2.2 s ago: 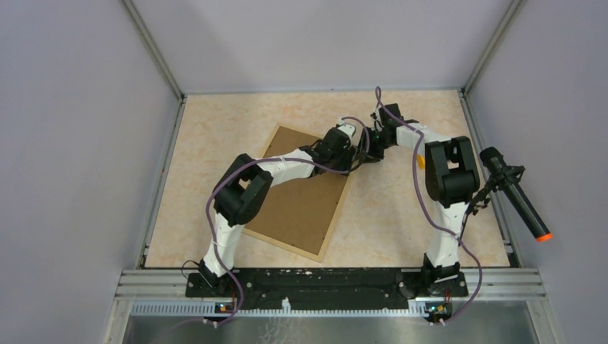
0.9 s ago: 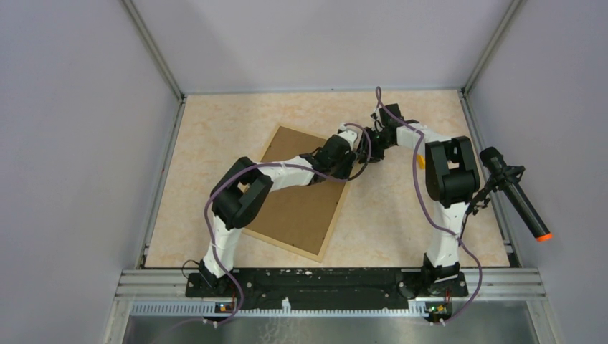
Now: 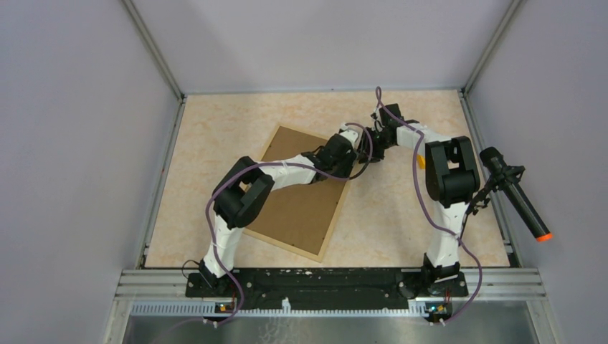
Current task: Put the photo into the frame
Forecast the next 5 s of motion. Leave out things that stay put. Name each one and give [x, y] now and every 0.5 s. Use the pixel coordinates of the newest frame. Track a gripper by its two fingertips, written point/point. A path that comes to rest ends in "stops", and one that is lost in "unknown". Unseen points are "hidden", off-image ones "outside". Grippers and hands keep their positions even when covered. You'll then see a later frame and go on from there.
robot's left gripper: [334, 167]/[348, 174] [335, 168]/[348, 174] [334, 169]/[347, 175] [333, 169]/[347, 175] [332, 169]/[347, 175] [329, 166]/[346, 173] [317, 181]/[330, 181] stops
robot's right gripper: [353, 161]/[358, 163] [353, 161]/[358, 163] [353, 161]/[358, 163] [353, 161]/[358, 163] [353, 161]/[358, 163] [353, 161]/[358, 163] [351, 167]/[356, 169] [350, 172]/[354, 174] [351, 173]/[354, 175] [346, 168]/[350, 170] [330, 162]/[344, 165]

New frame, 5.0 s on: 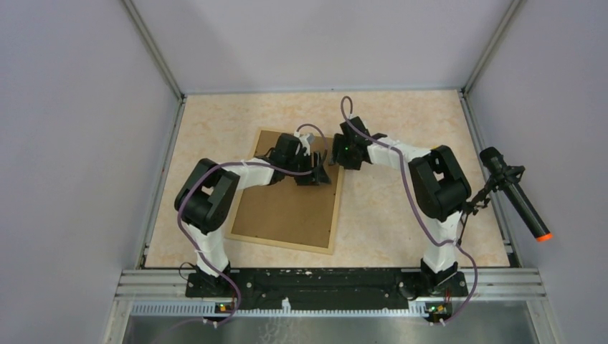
robot's right gripper: [331, 164]/[344, 167] [345, 173]/[352, 174] [345, 164]/[350, 165] [346, 165]/[351, 166] [346, 166]/[350, 166] [339, 161]/[348, 163] [344, 160]/[349, 162] stops

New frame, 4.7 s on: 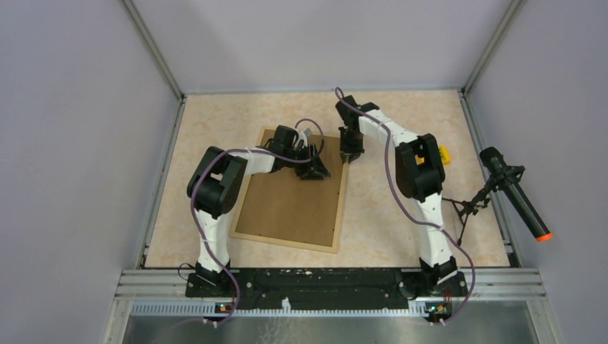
robot's left gripper: [322, 178]/[329, 175] [314, 179]/[327, 177] [277, 239]/[295, 231] [272, 253]/[292, 238] [241, 216]/[264, 206] [229, 184]/[252, 175] [325, 186]/[333, 185] [346, 202]/[348, 201] [339, 203]/[339, 203] [328, 197]/[336, 195] [226, 171]/[241, 158]
robot's right gripper: [345, 163]/[349, 163] [342, 160]/[358, 160] [325, 128]/[342, 125] [325, 139]/[339, 138] [352, 182]/[369, 183] [352, 198]/[368, 200] [358, 198]/[364, 199] [356, 199]/[361, 200] [361, 196]/[368, 197] [355, 199]/[361, 200] [352, 199]/[357, 200]

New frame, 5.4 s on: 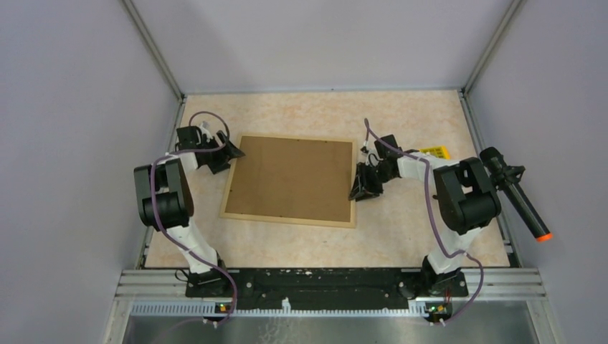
robot's left gripper: [233, 167]/[245, 156] [230, 172]/[241, 161] [232, 175]/[243, 163] [233, 177]/[242, 165] [230, 175]/[239, 163] [230, 174]/[239, 163] [228, 176]/[239, 165] [228, 184]/[242, 169] [229, 182]/[242, 168] stops
robot's right gripper: [349, 199]/[355, 200] [350, 196]/[359, 198] [358, 196]/[364, 197] [354, 196]/[362, 197] [350, 198]/[359, 198] [340, 196]/[353, 197] [339, 196]/[355, 196] [351, 200]/[361, 202] [355, 206]/[361, 207] [354, 209]/[360, 211] [350, 210]/[356, 211]

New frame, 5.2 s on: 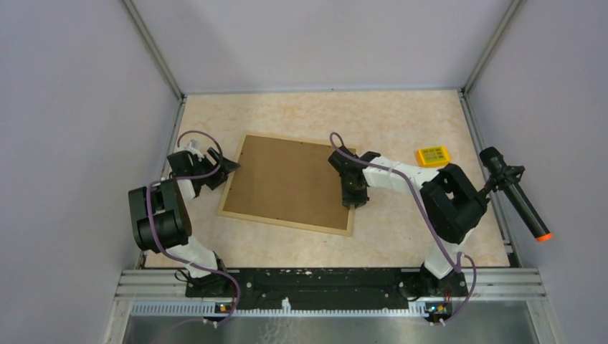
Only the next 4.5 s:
robot's left gripper: [230, 179]/[240, 167] [225, 175]/[236, 164] [219, 180]/[234, 168] [219, 185]/[235, 169] [230, 189]/[243, 174] [212, 198]/[228, 180] [217, 192]/[231, 174] [218, 191]/[232, 174] [220, 192]/[233, 175] [222, 186]/[233, 170]
robot's right gripper: [350, 209]/[356, 209] [338, 210]/[345, 211] [332, 210]/[345, 212] [335, 207]/[350, 210] [336, 187]/[353, 188] [354, 214]/[365, 215] [342, 215]/[352, 216] stops

